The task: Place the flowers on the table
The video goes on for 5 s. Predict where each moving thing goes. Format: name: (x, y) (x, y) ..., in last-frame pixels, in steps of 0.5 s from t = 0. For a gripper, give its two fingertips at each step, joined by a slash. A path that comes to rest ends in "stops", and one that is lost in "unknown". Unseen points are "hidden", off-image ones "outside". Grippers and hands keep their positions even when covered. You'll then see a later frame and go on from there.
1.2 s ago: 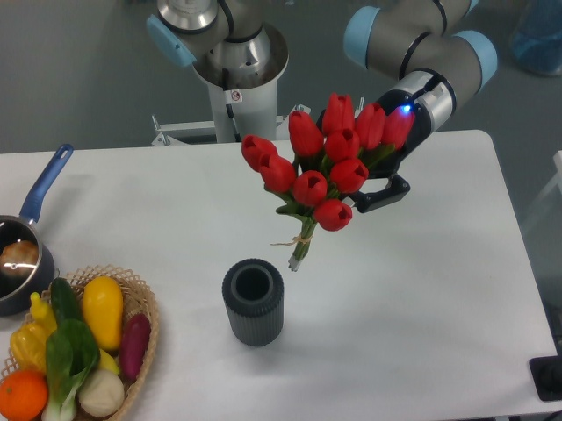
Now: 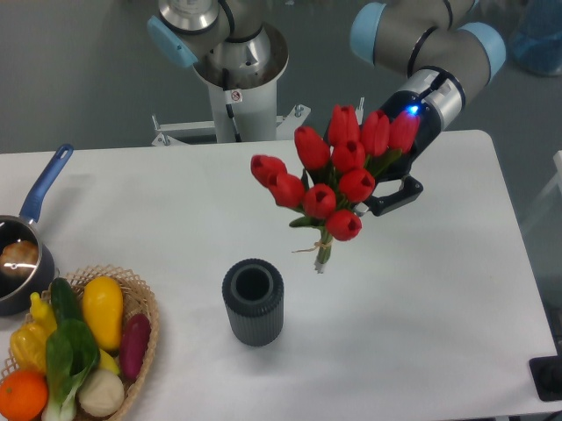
red tulip bouquet: (333, 177) (361, 203) (390, 229) (390, 237) (383, 239) (376, 242) (367, 249) (359, 256) (352, 260) (346, 263) (342, 263)
gripper: (337, 223)/(309, 199) (370, 240)/(340, 221) (430, 247)/(399, 234) (407, 255)/(380, 242) (411, 240)/(387, 229) (402, 236)/(378, 224) (391, 243)/(369, 230) (384, 251)/(363, 238) (382, 253)/(362, 239) (373, 255)/(353, 241) (377, 255)/(355, 238)

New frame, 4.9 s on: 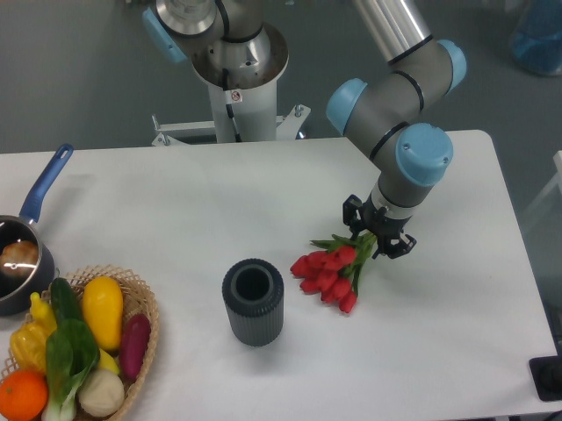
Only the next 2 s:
gripper: (377, 254)/(355, 238) (384, 256)/(354, 233) (416, 256)/(375, 228) (446, 246)/(400, 217) (470, 210)/(426, 181)

